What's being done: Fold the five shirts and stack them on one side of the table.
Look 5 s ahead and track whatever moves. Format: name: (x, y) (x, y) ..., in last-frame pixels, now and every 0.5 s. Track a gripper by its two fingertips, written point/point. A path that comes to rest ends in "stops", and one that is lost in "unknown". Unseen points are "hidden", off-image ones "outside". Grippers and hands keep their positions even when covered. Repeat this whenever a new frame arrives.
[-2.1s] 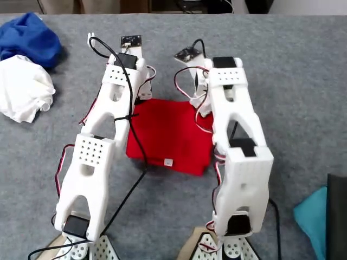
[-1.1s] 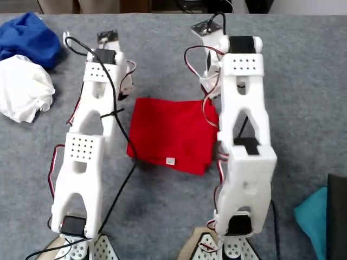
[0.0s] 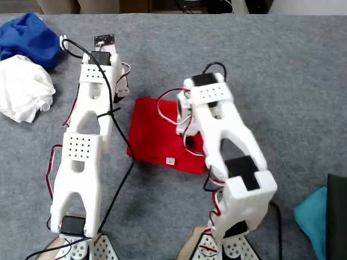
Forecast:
folded red shirt: (173, 135) (173, 134) (175, 132) (177, 127) (179, 121) (181, 114) (184, 112) stops
right gripper: (189, 145)/(208, 141) (183, 145)/(198, 142) (191, 142)/(199, 140) (196, 135)/(204, 133) (200, 127)/(210, 126) (203, 119)/(216, 119) (208, 109)/(224, 110) (213, 106)/(231, 109) (211, 114)/(228, 123) (203, 118)/(217, 133) (207, 119)/(219, 135)

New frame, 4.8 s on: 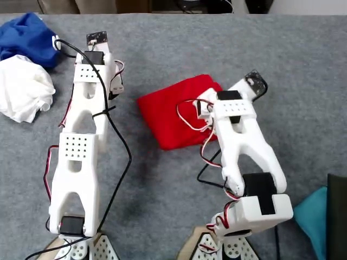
folded red shirt: (185, 112) (185, 112) (185, 112) (186, 106) (186, 103) (204, 105) (266, 123) (318, 141) (330, 158) (335, 183) (340, 201)
right gripper: (202, 119)/(215, 135) (213, 119)/(224, 135) (214, 119)/(225, 137) (215, 116)/(224, 127) (219, 104)/(225, 110) (241, 96)/(246, 101) outside outside outside outside outside

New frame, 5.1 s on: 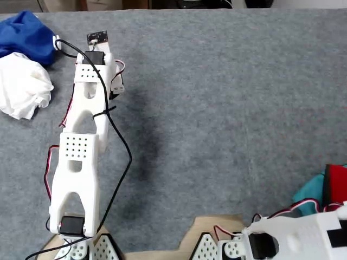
white shirt: (22, 86) (22, 86) (22, 86) (22, 86) (22, 86) (22, 86) (22, 86) (23, 85) (23, 85) (39, 80) (66, 82)
left gripper: (105, 101)/(110, 101) (105, 101)/(110, 101) (89, 93)/(94, 93) (40, 89)/(45, 87) outside outside outside outside (15, 97)/(21, 94) (42, 77)/(47, 74) (85, 66)/(90, 63)
right gripper: outside outside (333, 115)/(343, 121) (260, 101)/(272, 105) (235, 108)/(247, 111) (226, 122)/(238, 124) (217, 135)/(229, 136) (215, 137)/(227, 138) (214, 136)/(226, 137) (214, 135)/(226, 136) (223, 136)/(235, 138)

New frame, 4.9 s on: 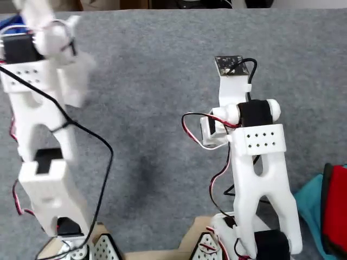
white shirt: (54, 75) (114, 113) (136, 134) stops
left gripper: (69, 57)/(74, 54) (147, 102)/(153, 101) (145, 110)/(181, 103) (71, 125)/(102, 118) (61, 138)/(90, 132) (64, 144)/(92, 137) (64, 144)/(92, 138) (64, 145)/(93, 139) (63, 142)/(92, 136) (64, 130)/(92, 124) (79, 121)/(107, 118)
right gripper: (214, 135)/(226, 136) (258, 138)/(269, 144) (266, 146)/(278, 151) (216, 136)/(230, 137) (193, 120)/(208, 120) (186, 116)/(201, 115) (187, 121)/(199, 120) (188, 120)/(198, 118) (191, 100)/(200, 99) (195, 112)/(205, 110) (202, 114)/(211, 113)

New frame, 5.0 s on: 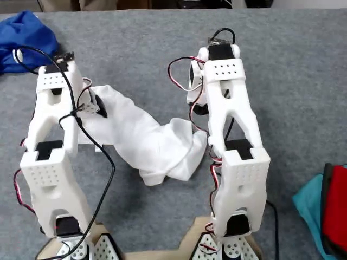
white shirt: (136, 134) (136, 134) (136, 134) (136, 134) (138, 136) (141, 140) (141, 132) (131, 113) (131, 93) (141, 86) (150, 120)
left gripper: (79, 121)/(107, 118) (53, 111)/(80, 102) (56, 107)/(68, 101) (62, 117)/(85, 111) (67, 144)/(93, 139) (73, 161)/(92, 156) (68, 152)/(78, 149) (44, 133)/(50, 129) (37, 126)/(42, 121) (47, 134)/(57, 130) (59, 169)/(90, 165)
right gripper: (202, 114)/(211, 113) (212, 110)/(221, 110) (211, 112)/(220, 111) (194, 114)/(207, 112) (185, 146)/(201, 139) (175, 154)/(186, 148) (179, 125)/(186, 122) (197, 86)/(202, 86) (210, 49)/(215, 49) (214, 23)/(219, 21) (202, 62)/(208, 59)

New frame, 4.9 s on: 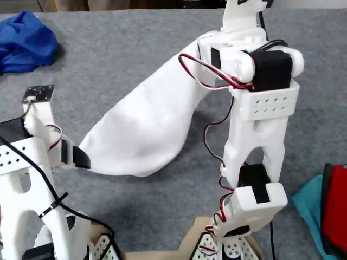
white shirt: (151, 116) (145, 135) (153, 139) (160, 143) (160, 147) (161, 150) (160, 148) (150, 139) (137, 105) (130, 95) (120, 122)
left gripper: (59, 171)/(89, 167) (59, 162)/(92, 156) (61, 152)/(96, 145) (64, 142)/(100, 134) (89, 131)/(121, 126) (114, 120)/(141, 119) (119, 124)/(124, 123) (91, 112)/(95, 110) (71, 79)/(76, 76) (57, 81)/(62, 77) (65, 144)/(70, 142)
right gripper: (205, 48)/(211, 46) (189, 115)/(195, 113) (205, 141)/(212, 137) (221, 166)/(230, 162) (226, 157)/(237, 156) (230, 148)/(245, 151) (214, 164)/(224, 162) (215, 151)/(222, 149) (221, 107)/(226, 106) (219, 82)/(223, 79) (184, 93)/(189, 88)

